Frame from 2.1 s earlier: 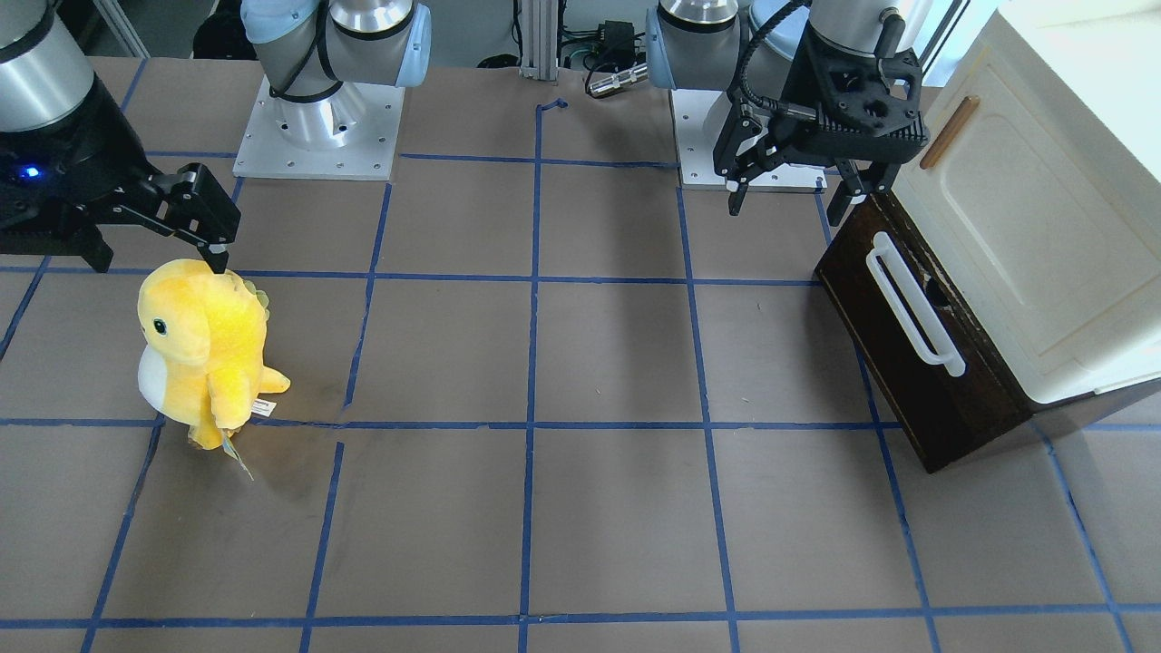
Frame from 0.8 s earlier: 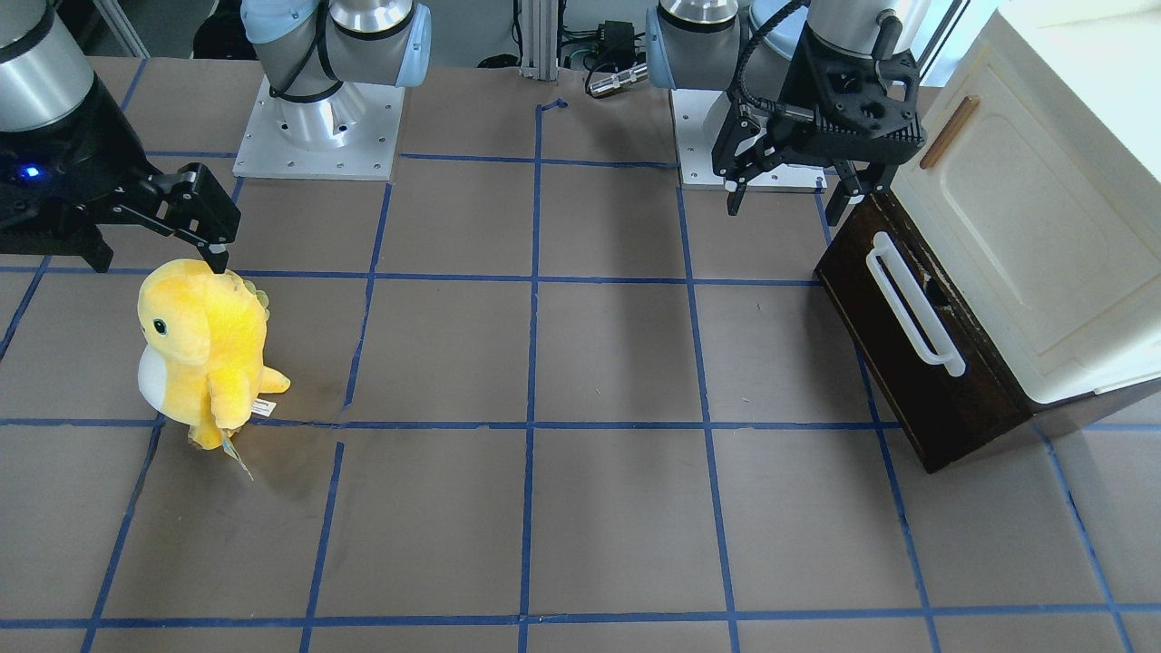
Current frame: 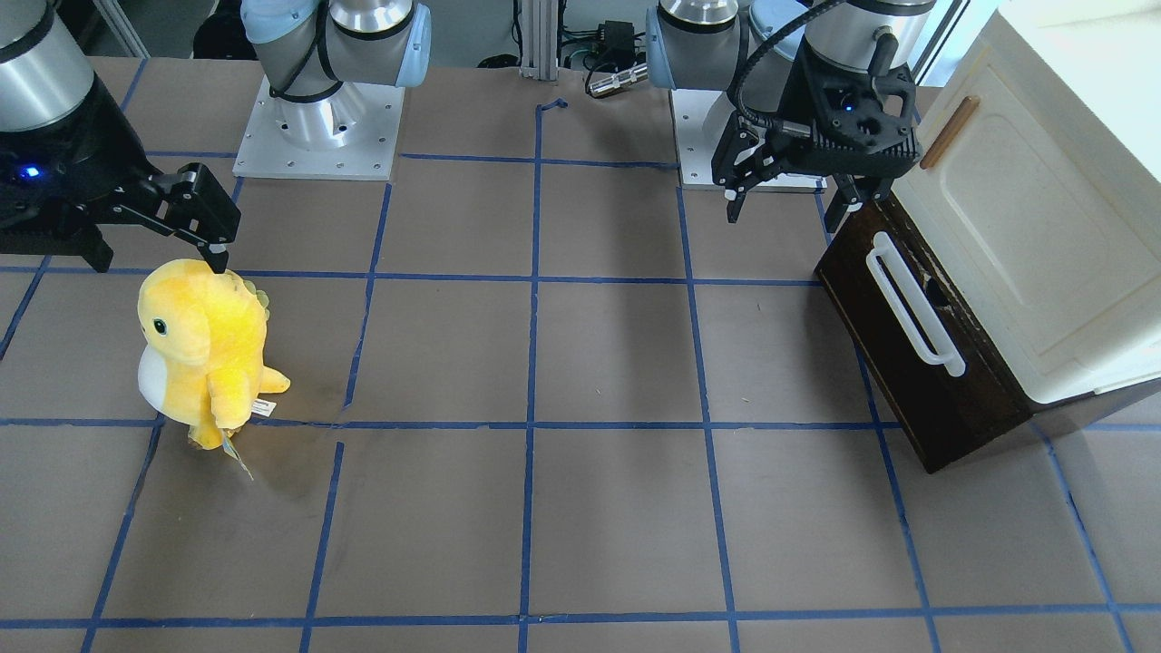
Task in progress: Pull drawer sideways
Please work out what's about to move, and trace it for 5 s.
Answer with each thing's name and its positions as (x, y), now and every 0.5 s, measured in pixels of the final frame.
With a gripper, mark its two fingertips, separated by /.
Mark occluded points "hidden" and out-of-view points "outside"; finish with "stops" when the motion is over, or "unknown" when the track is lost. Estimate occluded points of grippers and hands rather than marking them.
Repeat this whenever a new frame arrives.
robot's left gripper: (824, 227)/(735, 220) (866, 240)/(781, 246) (904, 258)/(830, 271) (921, 287)/(855, 304) (918, 305)/(858, 319) (933, 309)/(875, 322) (932, 311)/(875, 321) (932, 303)/(874, 317) (926, 301)/(871, 314) (933, 298)/(878, 310) (936, 297)/(881, 308)

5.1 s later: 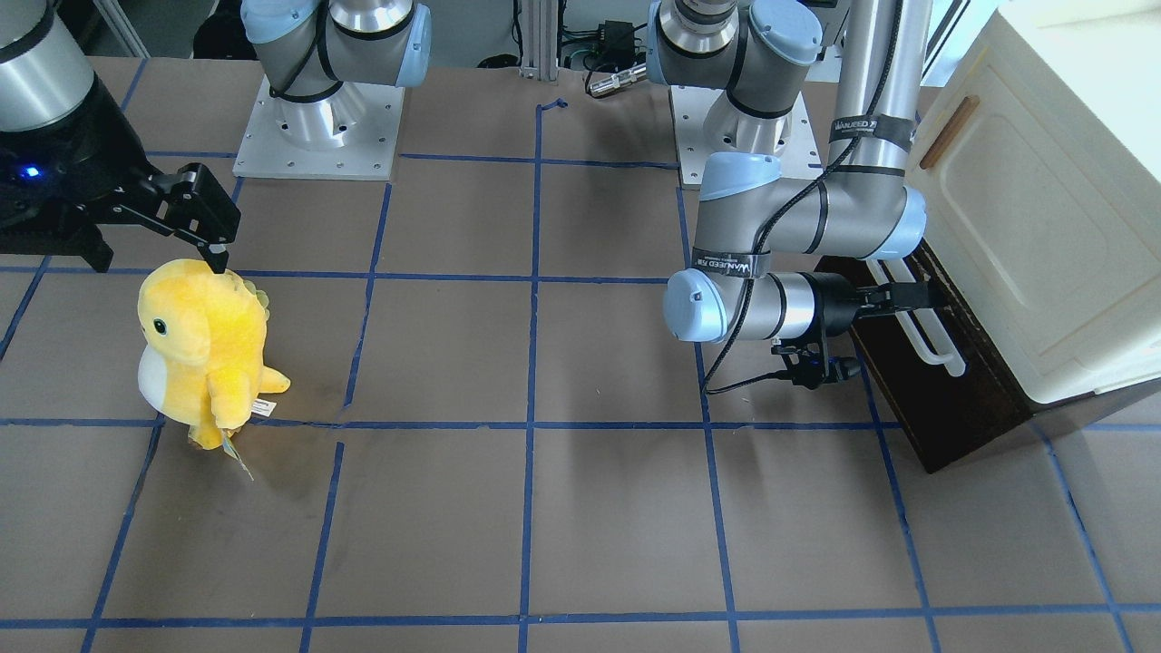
dark wooden drawer with white handle: (1003, 305) (1005, 305) (1006, 305) (1005, 305) (1002, 305) (1000, 306) (998, 306) (994, 307) (989, 309) (984, 309) (978, 311)
robot's left gripper: (936, 296)/(882, 308) (924, 300)/(904, 304) (921, 302)/(905, 305) (918, 305)/(901, 307) (913, 306)/(897, 309) (910, 307)/(894, 310) (909, 308)/(893, 310) (906, 308)/(890, 311) (899, 310)/(884, 313) (894, 311)/(878, 313) (888, 312)/(873, 315)

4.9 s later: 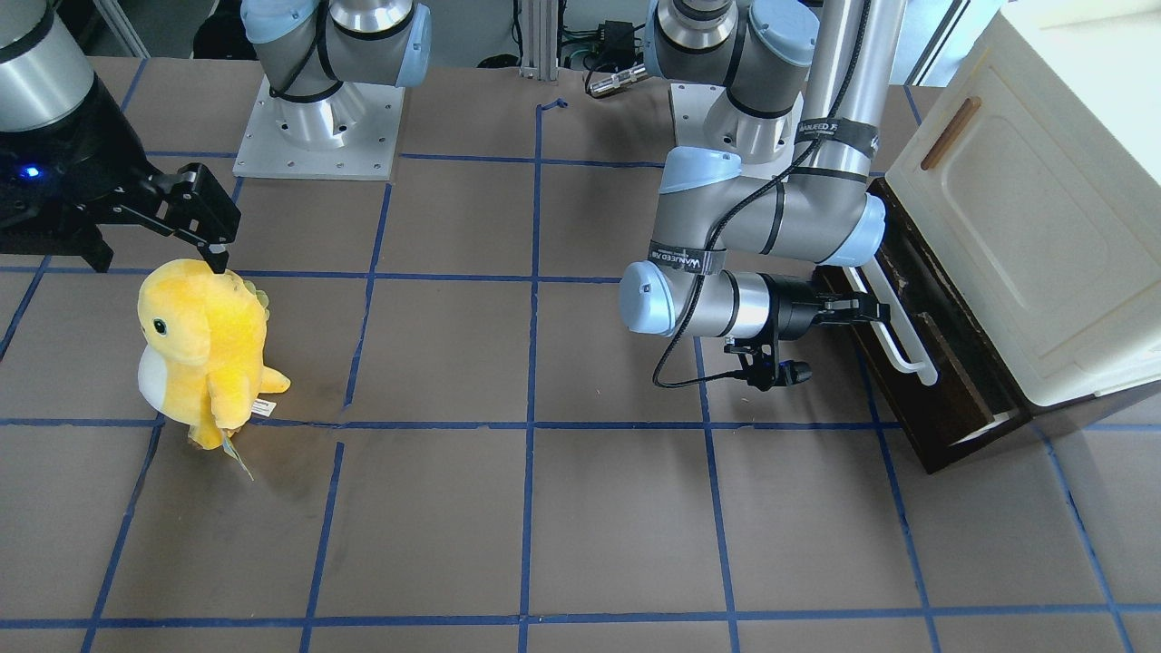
dark wooden drawer with white handle: (980, 310) (975, 312) (969, 313) (963, 314) (956, 315) (945, 318) (934, 321) (923, 323) (913, 325) (903, 327) (895, 329)
robot's left gripper: (889, 312)/(874, 314) (884, 313)/(869, 316) (879, 315)/(864, 317) (872, 318)/(857, 320) (863, 322)/(849, 324) (852, 324)/(837, 326) (839, 326)/(825, 328) (827, 330)/(813, 331) (814, 333)/(801, 334) (803, 334)/(790, 335) (805, 334)/(785, 335)

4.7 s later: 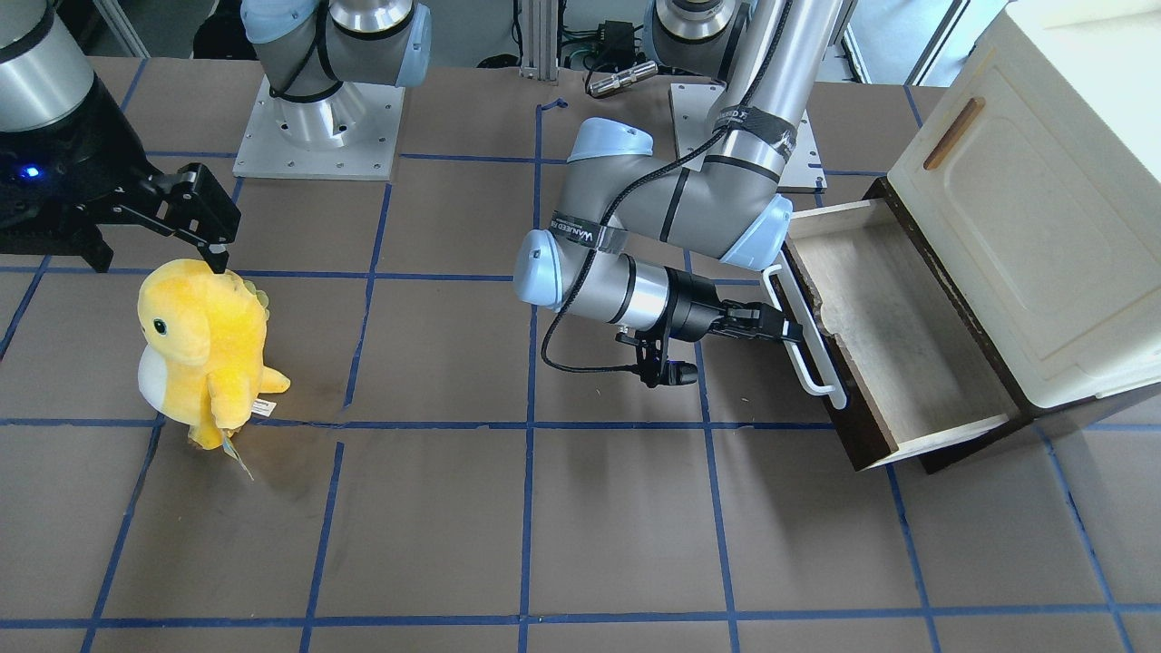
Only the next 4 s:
robot's left gripper: (802, 334)/(788, 335) (810, 333)/(774, 334) (813, 330)/(766, 332) (815, 322)/(759, 323) (820, 278)/(748, 282) (803, 235)/(717, 239) (762, 247)/(674, 241) (752, 257)/(663, 259) (755, 256)/(666, 262)

